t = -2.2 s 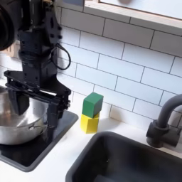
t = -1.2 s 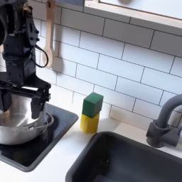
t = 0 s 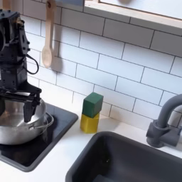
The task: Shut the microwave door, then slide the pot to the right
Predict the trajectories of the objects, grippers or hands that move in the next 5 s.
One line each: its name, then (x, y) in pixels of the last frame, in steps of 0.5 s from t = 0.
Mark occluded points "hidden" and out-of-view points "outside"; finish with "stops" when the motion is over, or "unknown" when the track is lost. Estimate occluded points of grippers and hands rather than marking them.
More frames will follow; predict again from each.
steel pot: (22, 119) (21, 119) (21, 117) (20, 116) (19, 115) (18, 113) (18, 113) (18, 113) (16, 111) (15, 110) (14, 109)
gripper: (14, 112) (9, 110) (4, 107) outside outside outside (10, 110) (5, 107) outside outside outside

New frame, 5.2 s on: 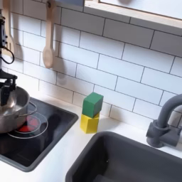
gripper: outside outside outside outside outside (8, 86) (8, 75) (5, 75) (4, 75) (3, 88) (2, 98)

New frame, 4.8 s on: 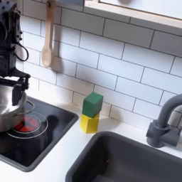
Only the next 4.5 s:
steel pot: (13, 107) (13, 107) (13, 107) (13, 107) (16, 110) (21, 118) (29, 127) (30, 128) stops
gripper: (2, 94) outside outside outside (1, 111) (13, 117) (30, 126) (32, 126) (34, 114) (35, 110)

